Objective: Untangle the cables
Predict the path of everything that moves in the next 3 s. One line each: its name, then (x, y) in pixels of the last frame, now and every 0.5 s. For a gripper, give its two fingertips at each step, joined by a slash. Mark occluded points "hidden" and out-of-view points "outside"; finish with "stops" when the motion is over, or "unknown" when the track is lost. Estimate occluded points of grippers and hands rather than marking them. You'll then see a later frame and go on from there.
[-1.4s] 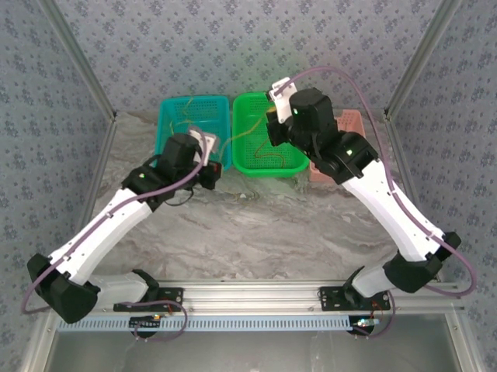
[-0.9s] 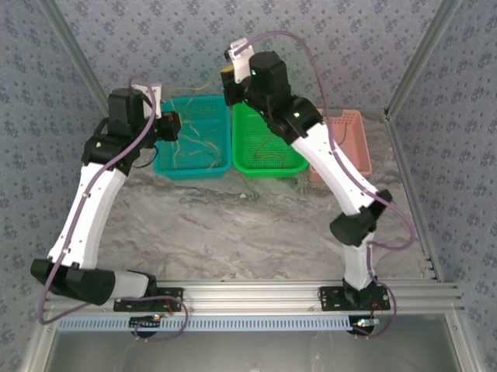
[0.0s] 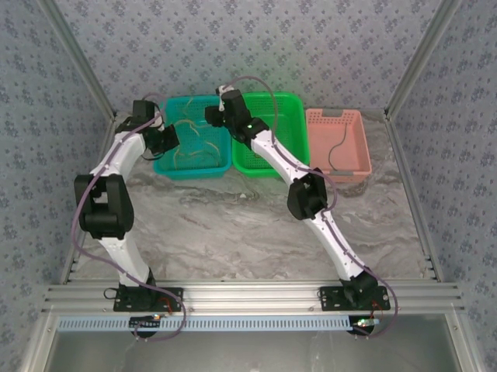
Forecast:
yellow cable: (188, 122) (183, 131) stops
robot's left gripper: (176, 143)/(176, 143) (182, 145)/(182, 145) (179, 138)/(192, 130) (160, 145)/(181, 133) (153, 179)/(177, 167) (139, 200)/(165, 189) (137, 191)/(165, 187)
robot's right gripper: (209, 109)/(217, 109) (215, 95)/(226, 95) (240, 101)/(254, 100) (296, 137)/(316, 139) (315, 175)/(345, 177) (333, 187)/(365, 192) (346, 195)/(375, 201)

